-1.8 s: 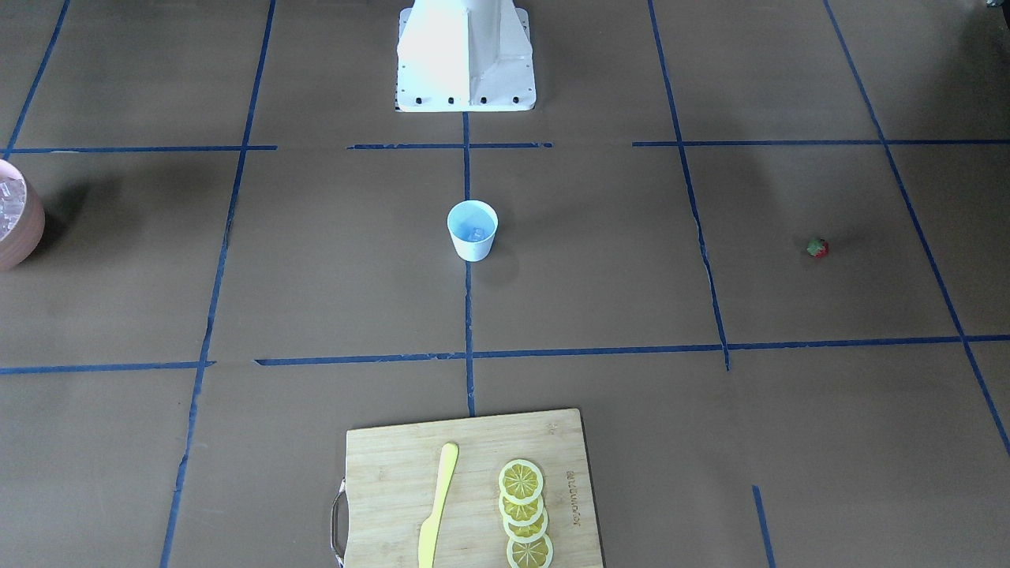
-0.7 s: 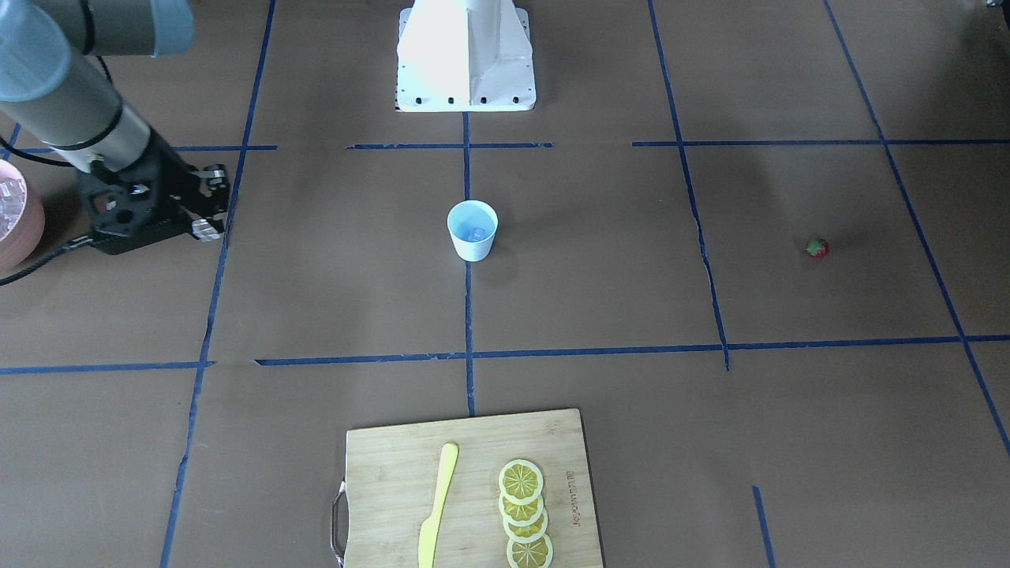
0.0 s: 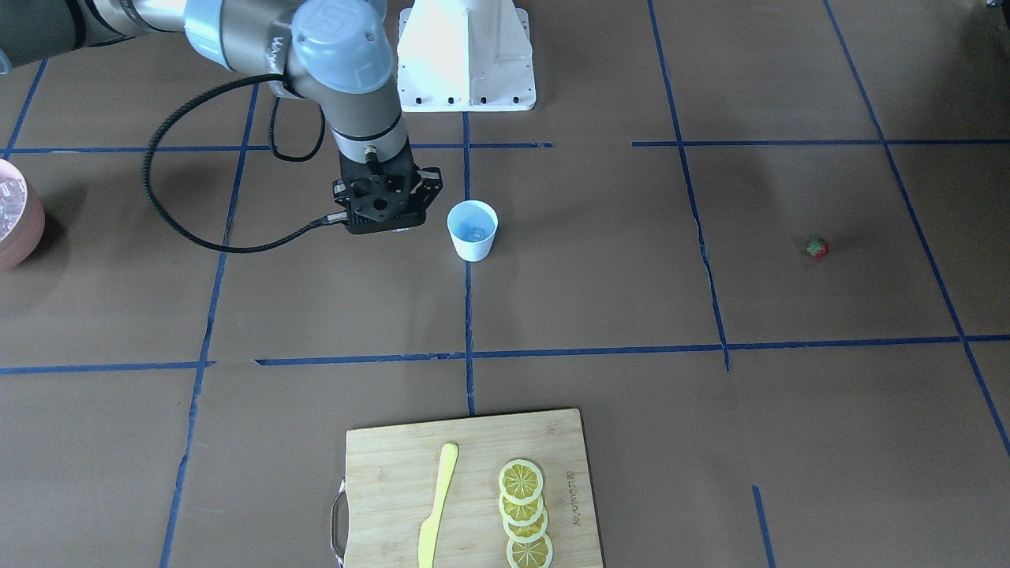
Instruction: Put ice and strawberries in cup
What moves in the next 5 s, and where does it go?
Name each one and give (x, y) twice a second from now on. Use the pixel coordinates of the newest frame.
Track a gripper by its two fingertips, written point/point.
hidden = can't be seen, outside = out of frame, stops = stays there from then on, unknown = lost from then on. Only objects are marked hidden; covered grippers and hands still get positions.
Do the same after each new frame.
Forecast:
clear ice cube: (401, 226) hidden hidden hidden (470, 232) stops
robot's left gripper: outside outside outside outside outside outside outside outside/(1001, 201) (963, 222)/(909, 221) (889, 233)/(838, 234) (860, 238)/(810, 240)
robot's right gripper: (409, 223)/(393, 226) (450, 221)/(434, 222) (468, 213)/(453, 215) (479, 213)/(464, 214) (488, 212)/(466, 215) (497, 211)/(459, 216) (504, 210)/(446, 218) (462, 215)/(396, 221) (356, 220)/(285, 230) (250, 227)/(175, 241) (140, 233)/(59, 251)

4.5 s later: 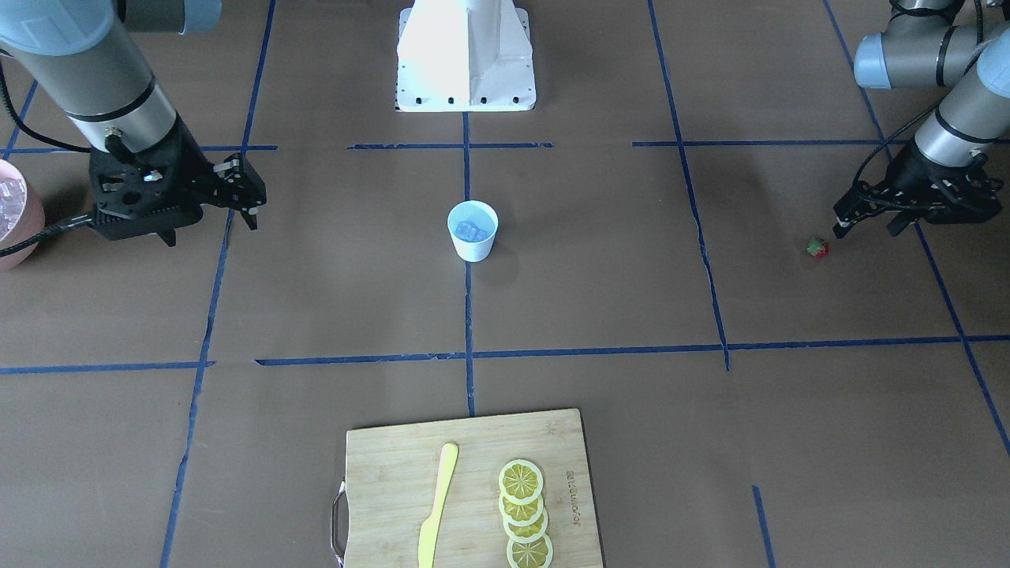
red strawberry: (816, 248) (816, 248) (816, 248) (816, 248) (816, 248) (817, 248) (813, 244) (801, 235) (744, 222) (649, 200) (576, 196)
robot's left gripper: (890, 233)/(839, 234) (860, 238)/(810, 240) (851, 250)/(803, 252) (849, 252)/(801, 253) (848, 249)/(801, 250) (842, 249)/(801, 250) (830, 251)/(809, 252) (813, 239)/(796, 239) (767, 229)/(748, 231) (665, 205)/(645, 209) (566, 188)/(546, 191)
robot's right gripper: (253, 226)/(178, 241) (143, 232)/(63, 251) (89, 234)/(6, 254) (87, 234)/(3, 254) (86, 235)/(3, 254) (86, 235)/(3, 254) (86, 234)/(2, 254) (82, 234)/outside (27, 232)/outside outside outside

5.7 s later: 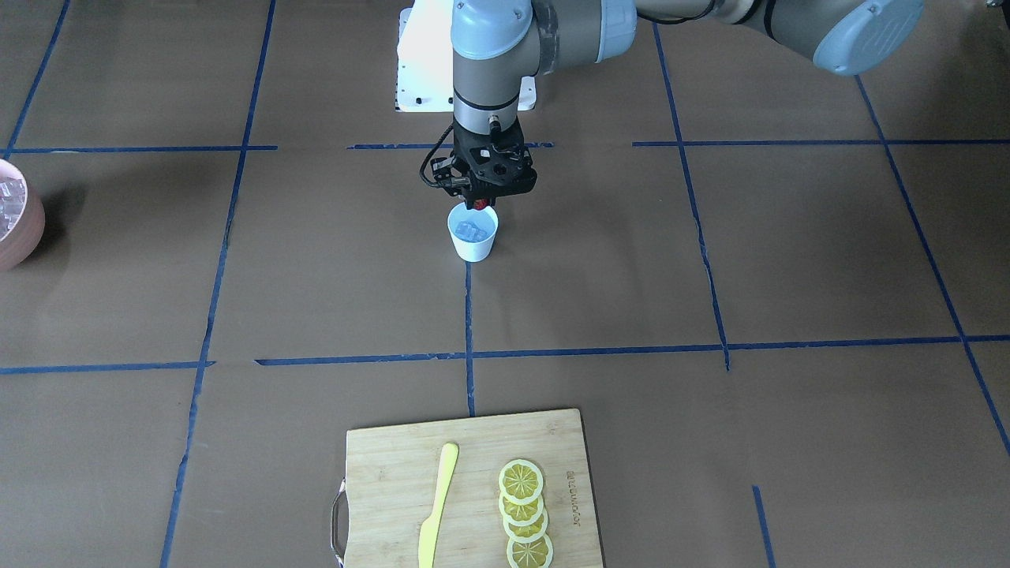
red strawberry: (478, 200) (476, 210) (473, 219) stops
robot's left gripper: (490, 203)/(471, 206) (479, 206)/(460, 208) (488, 205)/(453, 209) (503, 207)/(447, 214) (558, 225)/(499, 233) (681, 236)/(616, 239) (840, 256)/(770, 249) (993, 266)/(921, 253) outside outside outside

